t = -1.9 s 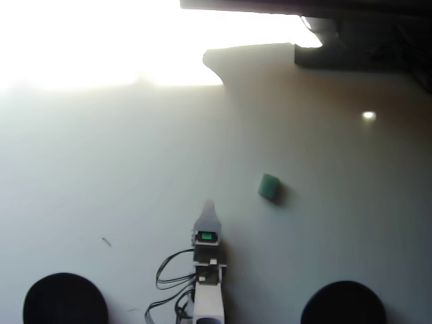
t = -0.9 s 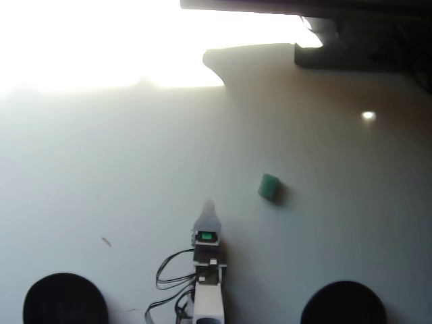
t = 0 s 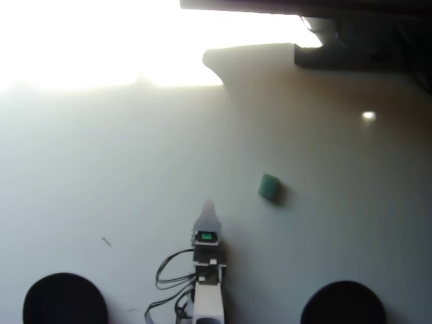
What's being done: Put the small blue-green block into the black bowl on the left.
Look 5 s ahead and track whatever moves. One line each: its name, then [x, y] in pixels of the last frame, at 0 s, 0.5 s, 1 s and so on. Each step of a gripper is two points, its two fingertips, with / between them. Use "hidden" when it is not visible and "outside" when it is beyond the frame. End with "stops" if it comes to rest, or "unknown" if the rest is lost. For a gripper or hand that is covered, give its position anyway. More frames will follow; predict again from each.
small blue-green block: [269, 186] [269, 186] [269, 186] [269, 186] [269, 186] [269, 186] [269, 186] [273, 187] [271, 179] [195, 188] [127, 217]
gripper: [209, 199]/[206, 220] [209, 199]/[205, 220] [209, 199]/[206, 220] [209, 201]/[213, 223] [224, 200]/[233, 220] [250, 181]/[260, 201] [270, 174]/[279, 195] [273, 175]/[280, 191] [263, 170]/[266, 175] [195, 163]/[201, 166] [113, 212]/[120, 210]

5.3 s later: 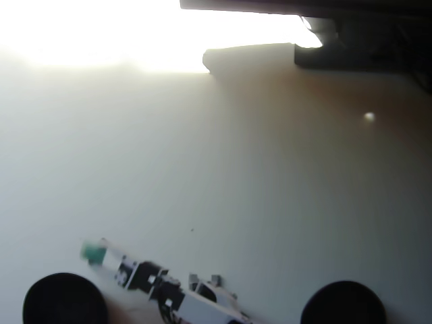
small blue-green block: [94, 254] [76, 309] [68, 323] [61, 323] [72, 318] [75, 317] stops
gripper: [90, 252]/[96, 247] [75, 307]/[79, 300] outside/[71, 318] outside/[62, 318] outside/[61, 315] [50, 270]/[60, 260] [126, 191]/[135, 194] [184, 187]/[186, 196] [203, 201]/[202, 212] [211, 207]/[207, 228] [210, 209]/[206, 231]

